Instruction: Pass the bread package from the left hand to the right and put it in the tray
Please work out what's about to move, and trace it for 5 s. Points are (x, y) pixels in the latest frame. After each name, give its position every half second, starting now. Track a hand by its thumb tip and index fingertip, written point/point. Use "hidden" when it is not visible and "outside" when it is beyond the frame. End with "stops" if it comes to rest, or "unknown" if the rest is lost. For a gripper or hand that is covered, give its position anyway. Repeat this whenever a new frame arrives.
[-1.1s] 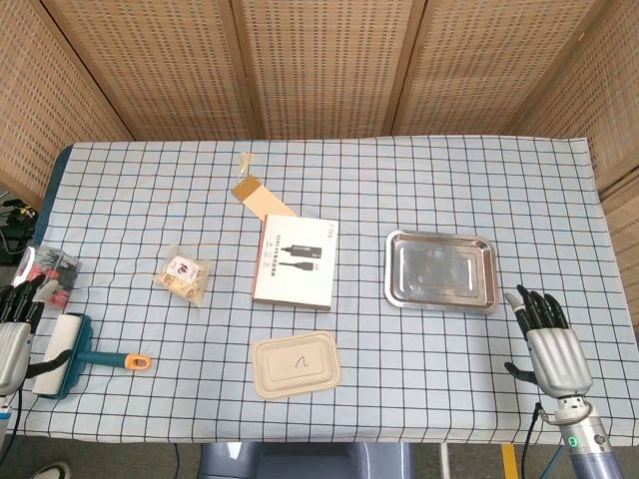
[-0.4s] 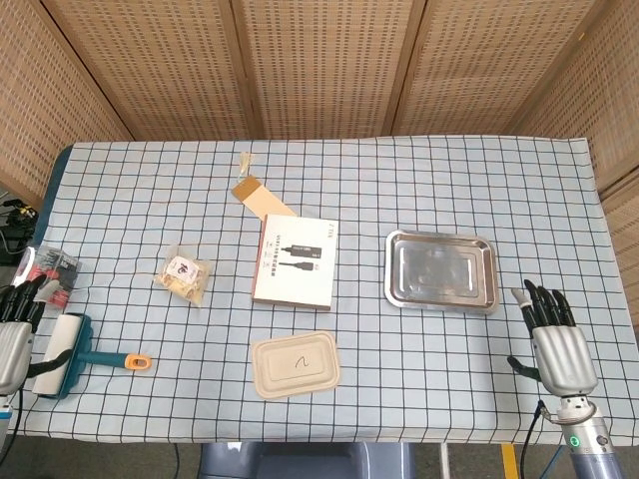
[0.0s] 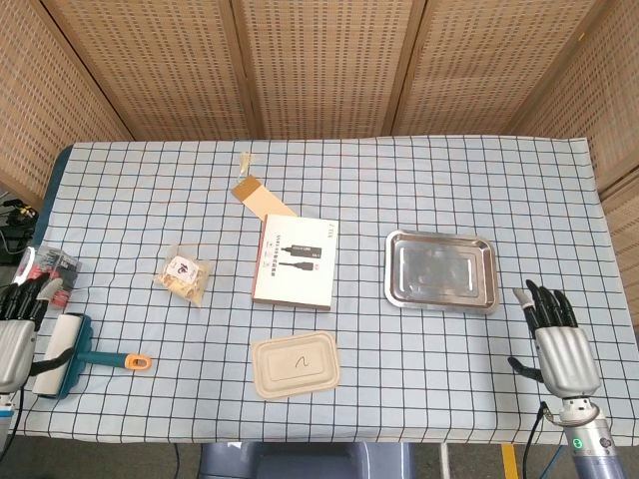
clear bread package: (184, 275) (184, 275) (184, 275) (185, 276) (194, 276) (237, 268) (292, 273) (308, 282) stops
left robot hand: (73, 350)/(61, 280) (103, 320)/(110, 252) (153, 303)/(168, 242) (170, 298)/(184, 245) (180, 288)/(190, 252) (221, 278)/(234, 239) (274, 280)/(288, 242) (280, 284)/(297, 234) (206, 292)/(221, 225) (107, 318)/(111, 247) (77, 338)/(73, 266)
right robot hand: (509, 359)/(514, 289) (513, 357)/(520, 286) (516, 355)/(525, 284) (514, 356)/(522, 285) (513, 357)/(521, 286) (519, 354)/(530, 282) (524, 352)/(538, 280) (523, 352)/(536, 281) (519, 353)/(528, 282) (494, 346)/(498, 276) (422, 338)/(412, 269)

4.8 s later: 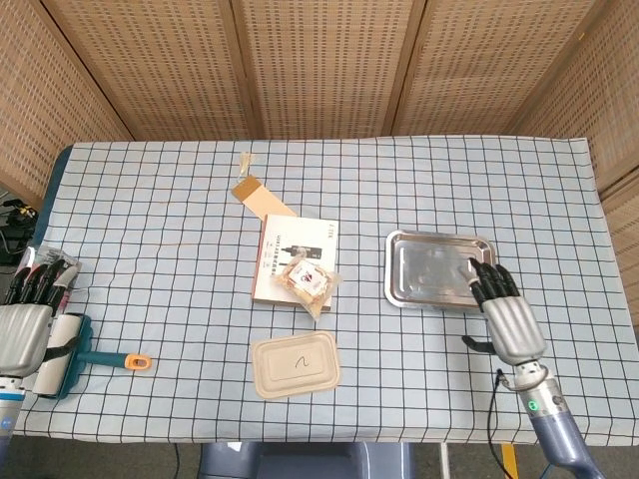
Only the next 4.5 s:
clear bread package: (307, 283) (307, 283) (306, 283) (301, 285) (300, 287) (366, 247) (437, 259) (442, 265) (445, 269) (445, 269)
right robot hand: (462, 337)/(460, 267) (361, 340)/(340, 272) (335, 325)/(315, 259) (320, 313)/(302, 255) (316, 309)/(304, 261) (380, 271)/(373, 225) (446, 282)/(446, 239) (458, 282)/(463, 224) (480, 298)/(489, 230) (502, 320)/(515, 252)

